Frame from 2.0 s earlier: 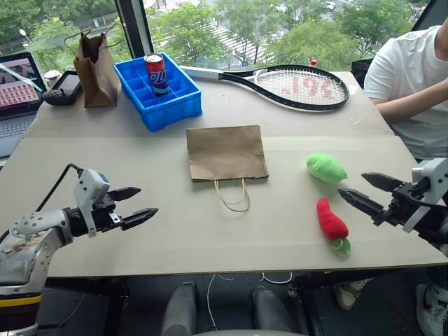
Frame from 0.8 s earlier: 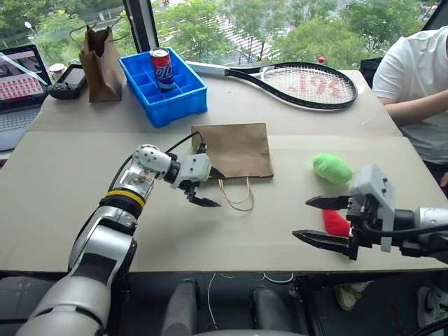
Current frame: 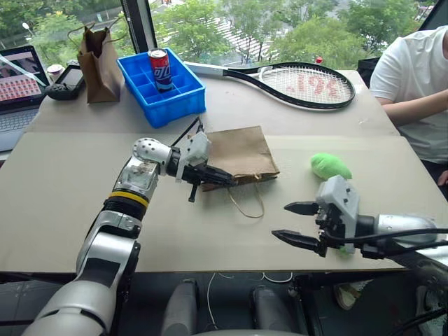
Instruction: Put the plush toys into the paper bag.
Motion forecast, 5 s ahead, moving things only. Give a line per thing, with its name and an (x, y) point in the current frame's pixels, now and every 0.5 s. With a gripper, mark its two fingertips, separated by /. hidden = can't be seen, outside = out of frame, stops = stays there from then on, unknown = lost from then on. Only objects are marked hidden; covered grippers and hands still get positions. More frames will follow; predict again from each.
brown paper bag: (234, 158) (243, 166) (242, 167) (240, 165) (239, 163) (239, 165) (240, 166) (241, 166) (241, 166) (242, 169) (244, 172)
red plush carrot: (337, 224) (335, 225) (333, 224) (331, 224) (331, 224) (333, 225) (333, 225) (332, 224) (328, 221) hidden hidden
left gripper: (234, 184)/(234, 178) (250, 174)/(248, 170) (254, 153)/(252, 150) (254, 116)/(252, 113) (256, 106)/(255, 103) (258, 117)/(257, 115) (262, 132)/(260, 129) (262, 141)/(261, 138) (269, 146)/(268, 143) (281, 153)/(279, 150) (292, 161)/(291, 157)
right gripper: (272, 232)/(283, 208) (262, 191)/(265, 189) (252, 192)/(255, 189) (248, 194)/(250, 191) (248, 193)/(251, 190) (254, 193)/(257, 190) (274, 176)/(287, 172) (311, 188)/(338, 182) (312, 224)/(333, 221) (281, 204)/(294, 201) (249, 184)/(255, 181)

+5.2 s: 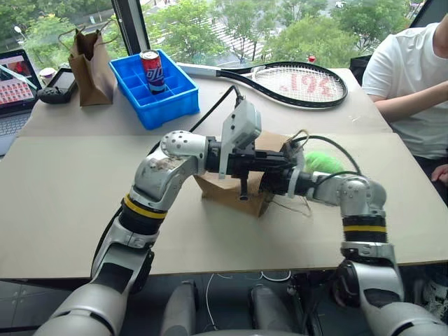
brown paper bag: (244, 174) (233, 180) (231, 181) (230, 181) (230, 180) (229, 177) (222, 175) (215, 173) (215, 172) (215, 169) (222, 163)
green plush vegetable: (325, 165) (324, 166) (324, 166) (325, 167) (319, 171) (278, 179) hidden hidden (226, 184) (228, 178) (232, 161)
left gripper: (297, 164)/(295, 160) (288, 151)/(286, 148) (272, 141)/(270, 138) (261, 141)/(259, 138) (262, 140)/(260, 137) (266, 135)/(263, 132) (264, 136)/(261, 134) (258, 139)/(256, 137) (253, 141)/(251, 138) (250, 134)/(248, 132) (237, 105)/(234, 102)
right gripper: (237, 176)/(239, 173) (234, 180)/(239, 171) (250, 177)/(263, 164) (289, 168)/(304, 158) (320, 171)/(324, 167) (276, 178)/(280, 173) (235, 184)/(240, 177) (231, 191)/(240, 178) (250, 199)/(263, 181) (261, 194)/(265, 188) (271, 148)/(274, 145)

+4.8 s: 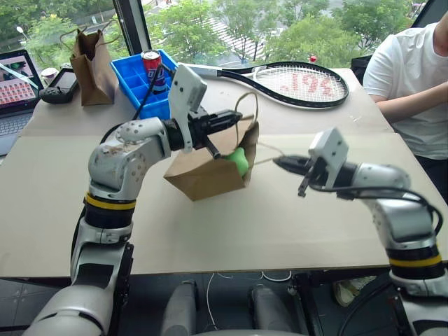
brown paper bag: (214, 161) (236, 165) (237, 175) (238, 174) (240, 173) (242, 172) (242, 173) (244, 173) (252, 174) (261, 176) (262, 186)
green plush vegetable: (232, 162) (230, 161) (234, 179) (234, 179) (234, 177) (235, 176) hidden hidden hidden hidden hidden
left gripper: (243, 116)/(241, 113) (227, 88)/(225, 86) (223, 127)/(214, 113) (203, 179)/(195, 150) (201, 191)/(190, 160) (200, 183)/(188, 153) (218, 189)/(206, 161) (231, 185)/(220, 164) (227, 172)/(223, 166) (229, 170)/(225, 162) (226, 181)/(220, 162)
right gripper: (273, 161)/(276, 158) (268, 128)/(270, 125) (274, 146)/(279, 130) (293, 188)/(301, 173) (266, 194)/(270, 189) (249, 192)/(251, 189) (239, 186)/(241, 183) (240, 183)/(242, 180) (269, 187)/(271, 185) (321, 194)/(323, 192) (363, 196)/(365, 194)

